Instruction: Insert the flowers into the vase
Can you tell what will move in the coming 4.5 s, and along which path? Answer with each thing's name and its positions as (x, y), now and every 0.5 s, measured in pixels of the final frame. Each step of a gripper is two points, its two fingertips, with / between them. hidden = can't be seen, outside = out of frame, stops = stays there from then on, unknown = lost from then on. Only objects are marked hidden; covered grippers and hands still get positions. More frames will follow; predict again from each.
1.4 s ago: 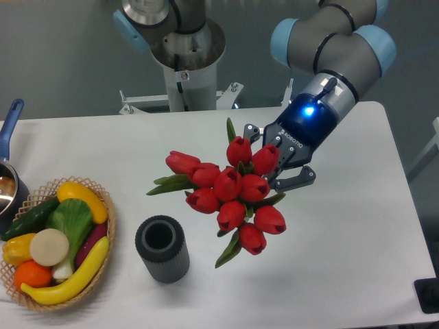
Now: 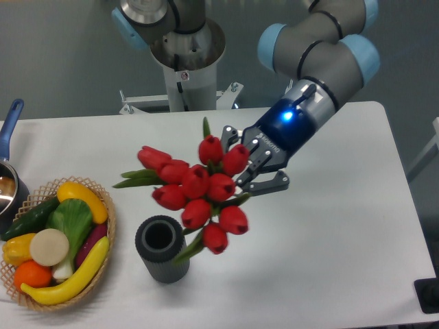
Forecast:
red tulip bouquet: (196, 189) (143, 195) (125, 193) (128, 206) (132, 219) (122, 228) (122, 227) (130, 234) (133, 238) (133, 238)
gripper: (221, 202)/(211, 193) (174, 209)/(166, 198) (152, 209)/(145, 198) (148, 212)/(141, 200) (154, 230)/(148, 219) (155, 233)/(148, 222) (154, 232)/(147, 221) (159, 240)/(146, 218) (182, 238)/(157, 202) (220, 232)/(193, 201)

